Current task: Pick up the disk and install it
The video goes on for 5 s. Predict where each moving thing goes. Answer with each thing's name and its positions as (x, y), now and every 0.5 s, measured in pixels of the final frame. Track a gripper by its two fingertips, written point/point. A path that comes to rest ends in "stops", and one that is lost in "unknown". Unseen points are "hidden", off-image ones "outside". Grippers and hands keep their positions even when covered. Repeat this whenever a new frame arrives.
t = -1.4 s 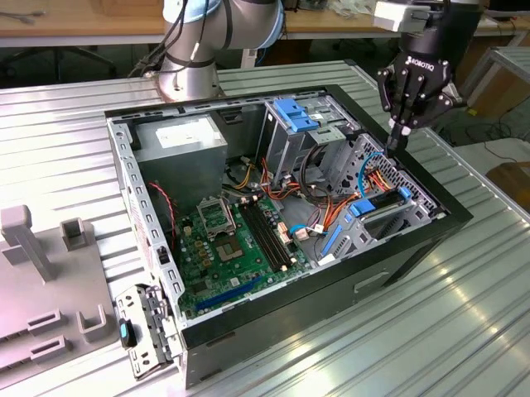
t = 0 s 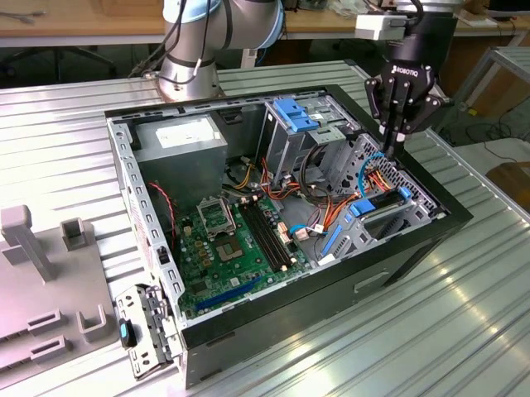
gripper: (389, 150)/(397, 154) (392, 154)/(395, 155) (389, 156)/(392, 157) (386, 163)/(389, 165) (392, 173)/(395, 175) (391, 174)/(394, 177) (391, 175)/(395, 177) (382, 170)/(385, 173) (386, 175)/(389, 178) (386, 178)/(389, 181) (387, 181)/(390, 185)

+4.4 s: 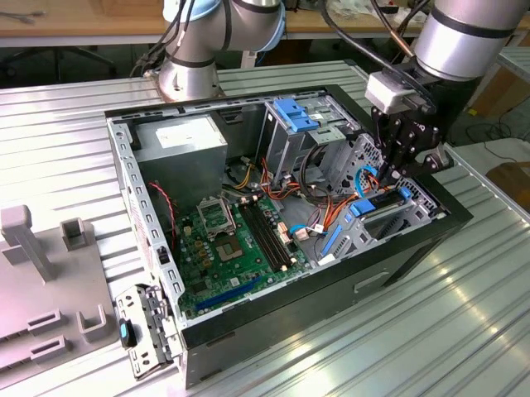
gripper: (386, 178)/(389, 181) (387, 181)/(390, 184) (387, 184)/(390, 188) (387, 186)/(390, 189) (386, 186)/(389, 189) (385, 187)/(388, 190) (384, 188)/(387, 191) (384, 189)/(386, 192) (383, 190)/(385, 193) (382, 190)/(385, 194) (384, 184)/(391, 190)

